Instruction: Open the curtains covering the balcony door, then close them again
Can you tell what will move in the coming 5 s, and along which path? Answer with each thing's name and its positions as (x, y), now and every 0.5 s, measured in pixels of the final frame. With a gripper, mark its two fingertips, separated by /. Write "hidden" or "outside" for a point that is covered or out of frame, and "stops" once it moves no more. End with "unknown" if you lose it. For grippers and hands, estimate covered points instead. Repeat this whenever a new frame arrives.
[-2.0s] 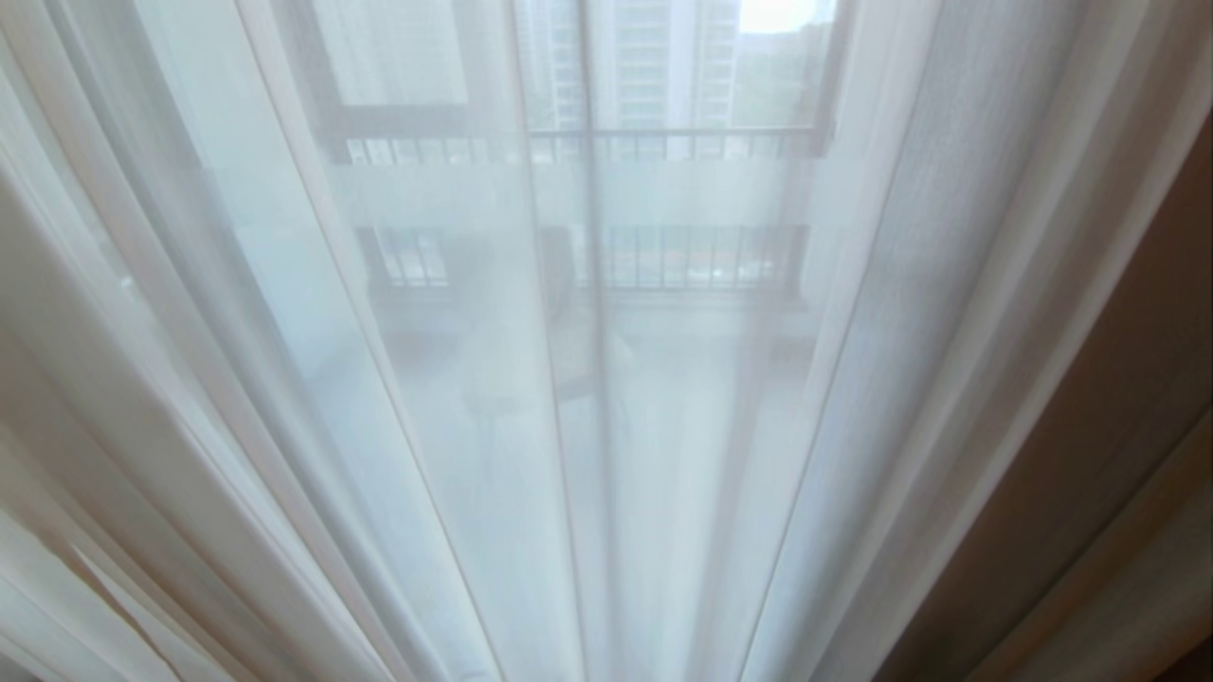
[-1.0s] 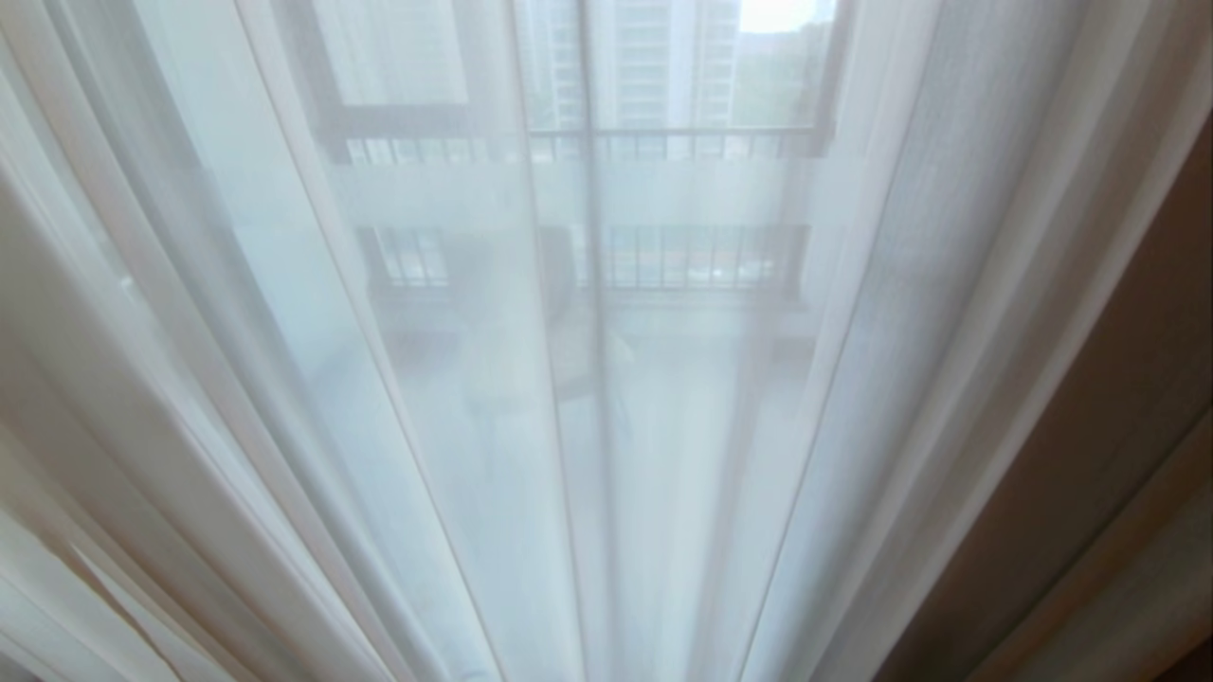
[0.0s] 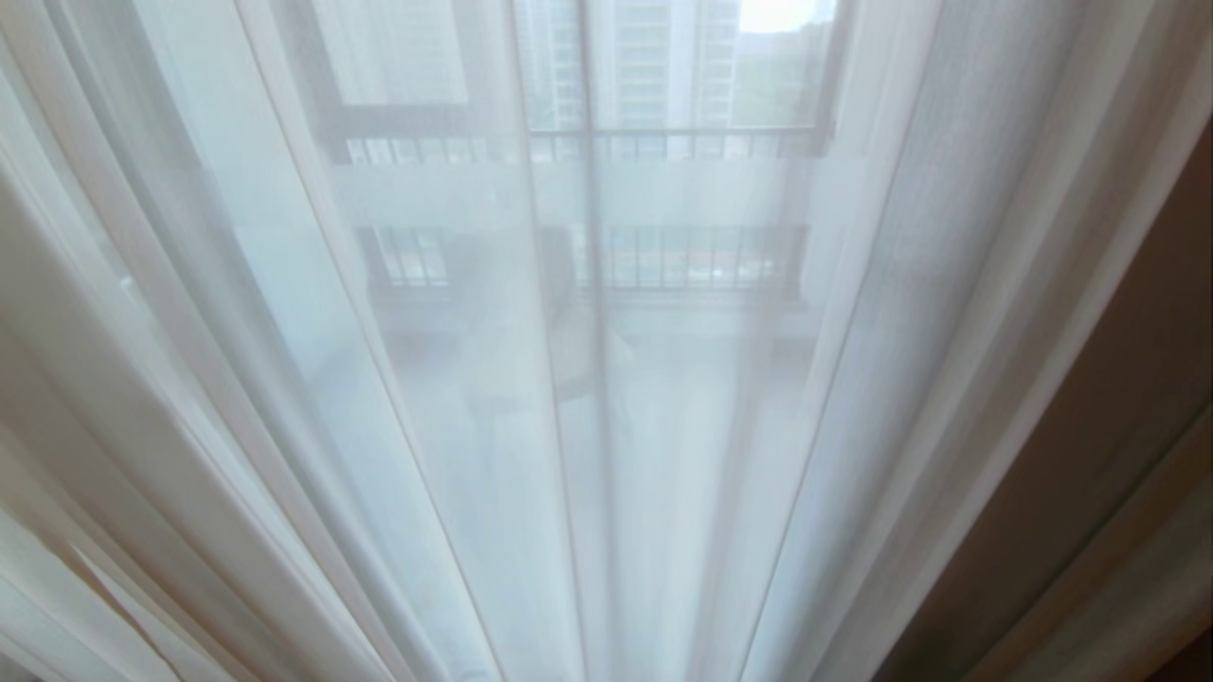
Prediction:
right heavy beige curtain: (1107, 511) (1108, 512) (1110, 506) (1095, 469) (1074, 425) (1045, 391) (1020, 381) (994, 371) (983, 366) (975, 362) (961, 356)
right gripper: outside outside outside outside outside (1087, 9)/(1099, 0) (987, 7)/(1001, 0) (888, 5)/(903, 0) (848, 5)/(863, 0) (840, 4)/(855, 0) (830, 4)/(845, 0)

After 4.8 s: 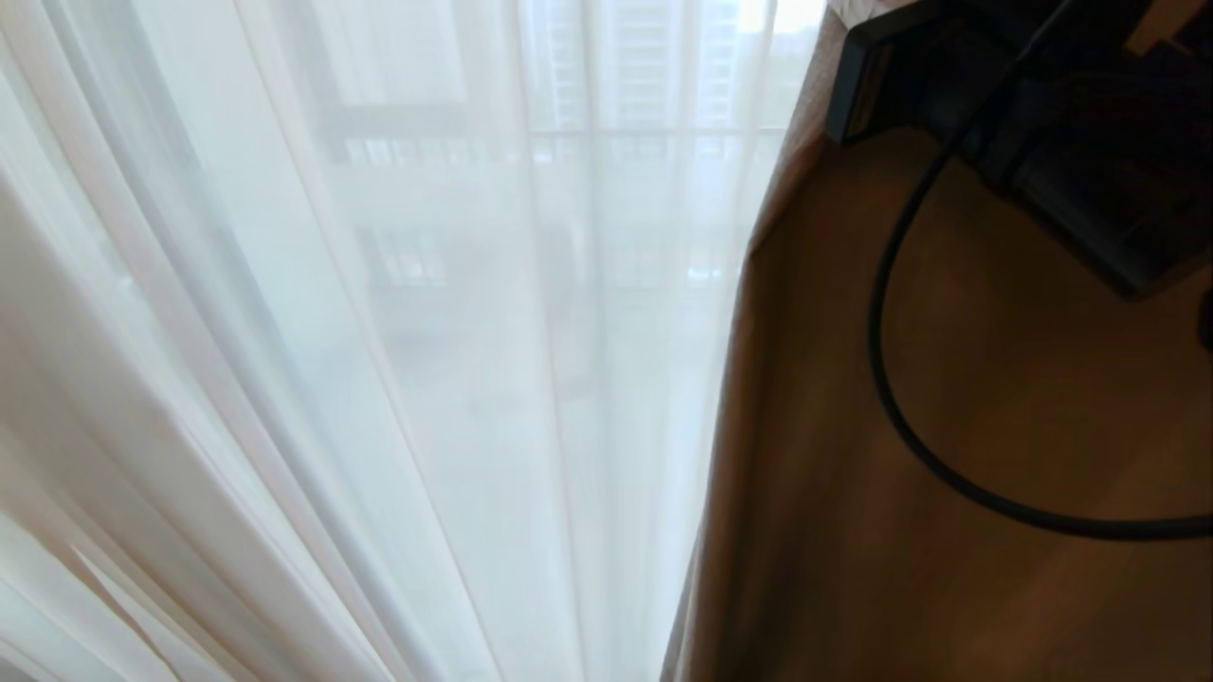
right heavy beige curtain: (970, 360) (947, 350) (909, 345) (887, 342) (889, 341) (914, 345) (942, 354) (965, 350) (957, 347) (905, 338) (811, 328)
right gripper: (830, 4)/(845, 0) outside outside (572, 27)/(588, 9) (580, 42)/(601, 6) outside outside outside outside outside outside

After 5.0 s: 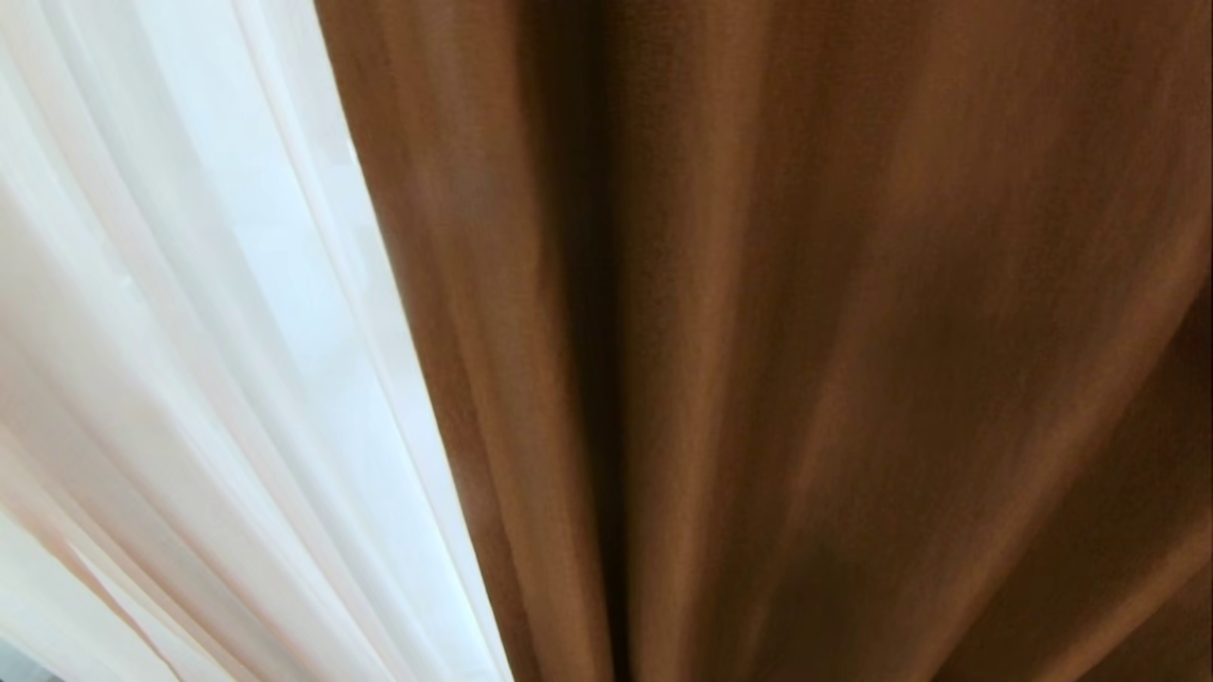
right heavy beige curtain: (811, 328) (729, 321) (696, 323) (665, 325) (637, 328) (625, 332) (617, 335) stops

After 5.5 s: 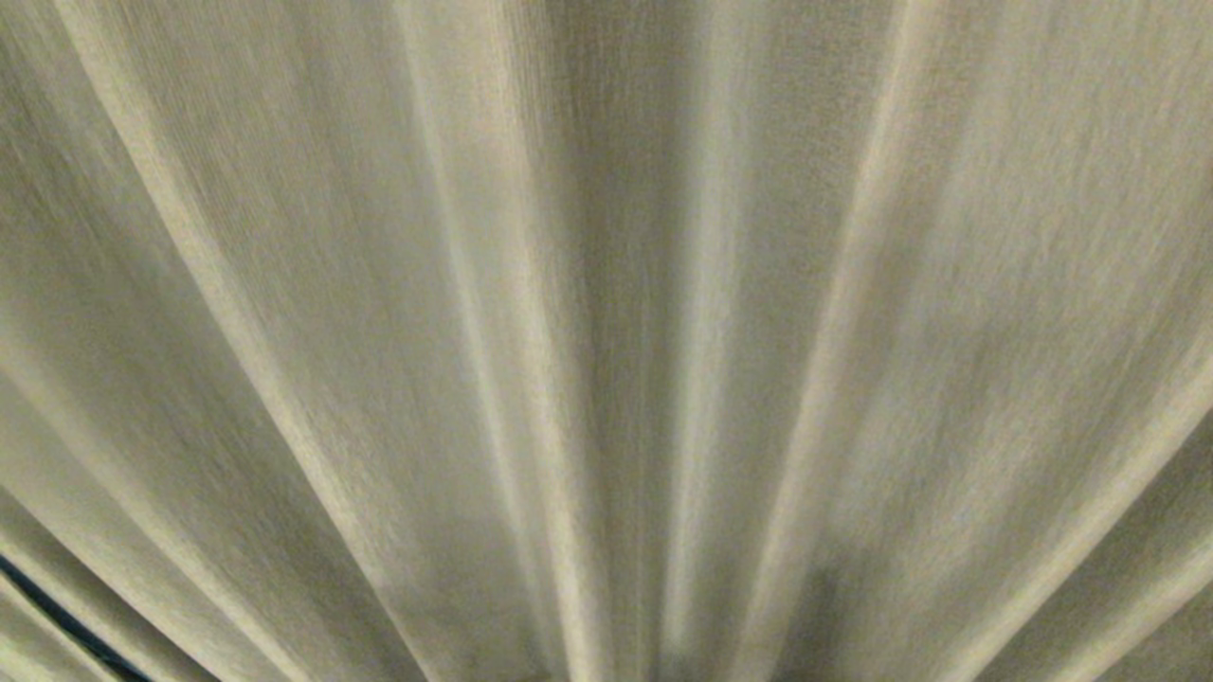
right heavy beige curtain: (614, 335) (616, 335) (621, 334) (630, 332) (646, 329) (688, 323) (750, 323) (816, 330) (881, 339) (947, 348) (953, 349)
left heavy beige curtain: (40, 646) (43, 641) (52, 632) (70, 606) (93, 567) (121, 497) (161, 414) (218, 377) (280, 357) (343, 337) (348, 335)

